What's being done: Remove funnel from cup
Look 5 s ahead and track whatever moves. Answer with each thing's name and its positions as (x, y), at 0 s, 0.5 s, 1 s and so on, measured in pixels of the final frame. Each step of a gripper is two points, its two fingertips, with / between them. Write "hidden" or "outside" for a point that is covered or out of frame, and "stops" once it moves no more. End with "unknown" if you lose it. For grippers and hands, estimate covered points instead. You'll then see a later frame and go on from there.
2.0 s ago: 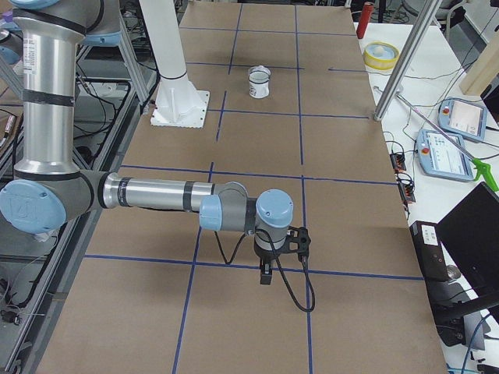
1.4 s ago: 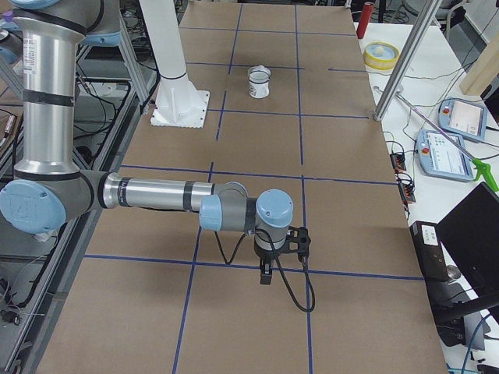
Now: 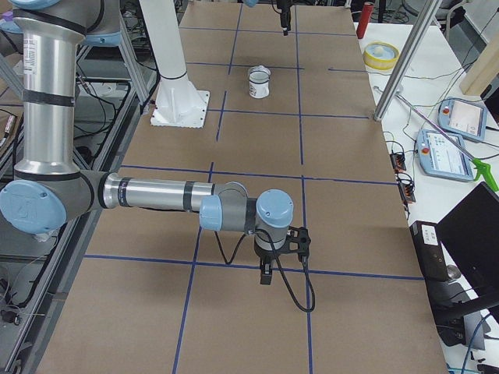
clear glass funnel: (259, 76) (259, 76) (259, 76) (259, 76) (259, 76) (261, 64) (266, 50) (286, 57) (306, 64) (321, 70) (322, 73)
robot's left gripper: (287, 35)/(284, 39) (272, 55)/(272, 63) (263, 73)/(264, 82) (260, 80)/(260, 88) (259, 84)/(259, 86) (257, 78)/(257, 78) (265, 52)/(266, 53) (293, 56)/(293, 56) (317, 64)/(317, 64) (325, 68)/(325, 68) (324, 71)/(327, 70)

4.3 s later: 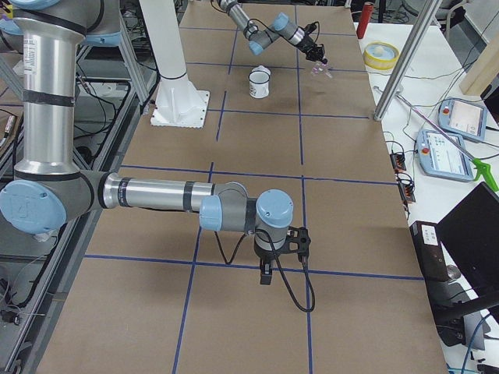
robot's left gripper: (324, 66)/(325, 66) (325, 71)/(326, 70) (321, 70)/(329, 66) (313, 64)/(318, 66) (296, 50)/(294, 54) (281, 46)/(279, 52) (270, 54)/(270, 63) (265, 64)/(265, 73) (262, 66)/(261, 74) (259, 67)/(258, 75) (259, 69)/(258, 75)

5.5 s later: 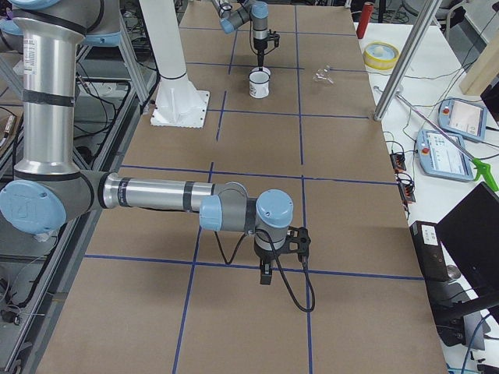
white lid with knob: (260, 72) (260, 72) (260, 63) (260, 53) (258, 48) (258, 51) (259, 62) (260, 73) stops
robot's left gripper: (260, 68)/(259, 74) (260, 69)/(259, 73) (260, 68)/(260, 71) (258, 46)/(258, 49) (256, 42)/(257, 46) (260, 63)/(261, 67) (260, 70)/(261, 73) stops

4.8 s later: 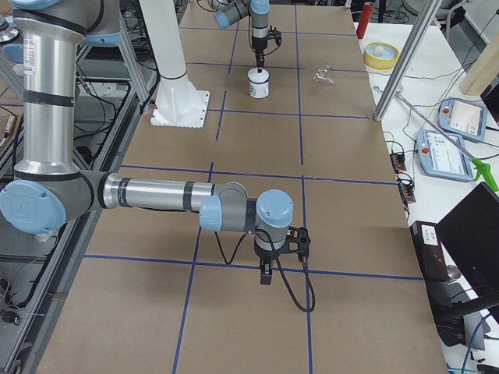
robot's left gripper: (257, 71)/(258, 75) (257, 72)/(258, 75) (257, 72)/(258, 76) (257, 69)/(259, 76) (269, 49)/(268, 58) (290, 12)/(285, 21) outside outside outside outside outside

